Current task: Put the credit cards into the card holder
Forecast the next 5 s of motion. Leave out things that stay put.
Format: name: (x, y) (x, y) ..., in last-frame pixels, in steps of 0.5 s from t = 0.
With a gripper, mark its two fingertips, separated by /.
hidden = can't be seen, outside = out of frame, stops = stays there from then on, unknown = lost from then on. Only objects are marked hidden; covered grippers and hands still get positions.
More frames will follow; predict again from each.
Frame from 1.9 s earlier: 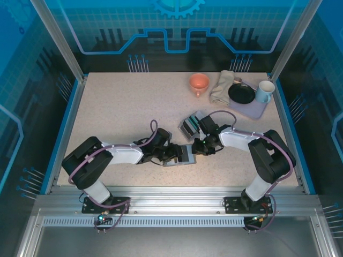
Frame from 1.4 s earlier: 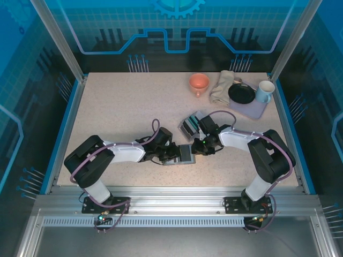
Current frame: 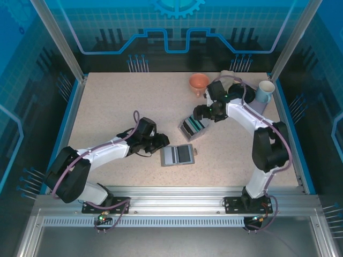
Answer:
teal credit card: (192, 124) (190, 127) (189, 127) (189, 127) (189, 127) (189, 127) (190, 126) (191, 124) (192, 122) (188, 120) (186, 116)
robot's left gripper: (162, 147)/(168, 143) (161, 144)/(168, 139) (169, 133)/(176, 128) (174, 133)/(181, 128) (175, 134)/(181, 130) (175, 134)/(181, 130) (175, 134)/(181, 130) (175, 134)/(181, 130) (172, 129)/(181, 123) (175, 124)/(182, 116) (182, 115)/(184, 111)
robot's right gripper: (197, 117)/(212, 117) (187, 123)/(199, 125) (194, 117)/(202, 116) (188, 128)/(193, 126) (189, 129)/(195, 126) (192, 126)/(197, 124) (193, 125)/(194, 125) (193, 123)/(193, 123) (198, 120)/(198, 120) (194, 120)/(194, 120) (193, 115)/(193, 115)

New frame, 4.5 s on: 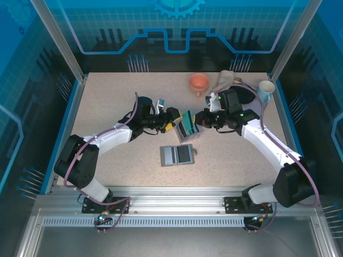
black VIP credit card: (184, 154) (184, 154) (184, 154) (184, 154) (184, 154) (183, 153) (182, 153) (177, 154) (171, 155) (169, 155) (168, 155)
teal credit card: (188, 120) (186, 116) (186, 119) (189, 133) (191, 148) (191, 153) (190, 153) (182, 151) (179, 151) stops
robot's left gripper: (175, 124)/(182, 117) (182, 115)/(185, 111) (184, 112)/(184, 112) (181, 119)/(183, 114) (154, 153)/(163, 148) (153, 157)/(162, 153) (156, 160)/(162, 158) (156, 160)/(162, 157) (150, 156)/(160, 152) (155, 158)/(164, 154) (158, 158)/(162, 156)
robot's right gripper: (194, 121)/(194, 121) (193, 115)/(193, 115) (191, 115)/(193, 116) (192, 117)/(192, 117) (192, 150)/(192, 150) (197, 155)/(197, 155) (194, 153)/(194, 153) (187, 150)/(187, 150) (181, 153)/(181, 153) stops

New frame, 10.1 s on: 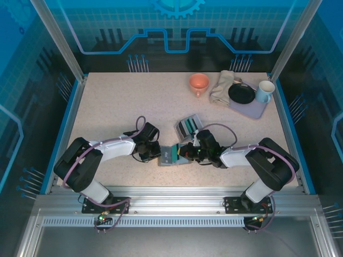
teal credit card: (176, 153) (176, 153) (176, 154) (171, 155) (169, 155) stops
robot's left gripper: (158, 157)/(158, 156) (158, 156)/(158, 156) (158, 157)/(158, 157) (158, 157)/(158, 157) (158, 157)/(158, 157) (158, 156)/(158, 156) (158, 156)/(159, 156) (153, 155)/(159, 153) (154, 150)/(161, 147) stops
robot's right gripper: (178, 153)/(178, 153) (180, 153)/(180, 153) (179, 155)/(179, 155) (176, 156)/(176, 156) (173, 157)/(175, 157) (174, 158)/(174, 158) (174, 155)/(177, 155) (182, 124)/(189, 122) (180, 131)/(187, 127) (182, 132)/(188, 127) (184, 128)/(188, 125)

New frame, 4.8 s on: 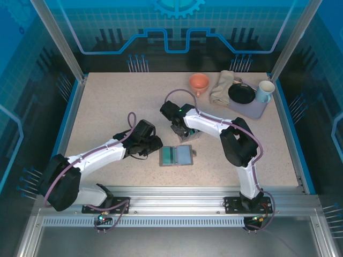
clear card rack: (189, 129) (190, 129) (191, 128) (191, 128) (192, 127) (193, 126) stops
robot's right gripper: (183, 130)/(189, 126) (186, 128)/(187, 127) (186, 127)/(186, 127) (185, 130)/(190, 126) (187, 129)/(191, 125) (188, 126)/(191, 124) (187, 127)/(193, 123) (188, 128)/(194, 124) (190, 126)/(193, 124) stops

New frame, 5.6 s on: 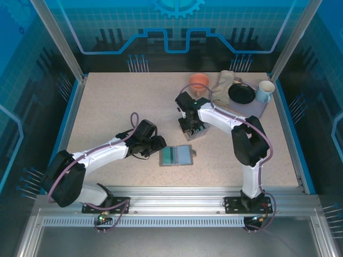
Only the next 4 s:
black credit card: (188, 130) (184, 133) (183, 133) (183, 133) (184, 132) (184, 131) (186, 127) (191, 122) (180, 122)
robot's left gripper: (154, 150)/(163, 145) (154, 150)/(163, 145) (154, 150)/(163, 145) (154, 150)/(163, 145) (154, 150)/(163, 145) (153, 150)/(162, 145) (153, 150)/(162, 145) (160, 138)/(167, 131) (172, 130)/(175, 125)
robot's right gripper: (188, 128)/(188, 128) (183, 131)/(184, 130) (184, 130)/(187, 129) (184, 132)/(189, 128) (185, 130)/(189, 126) (187, 127)/(188, 127) (187, 124)/(187, 124) (195, 121)/(195, 121) (185, 120)/(185, 120)

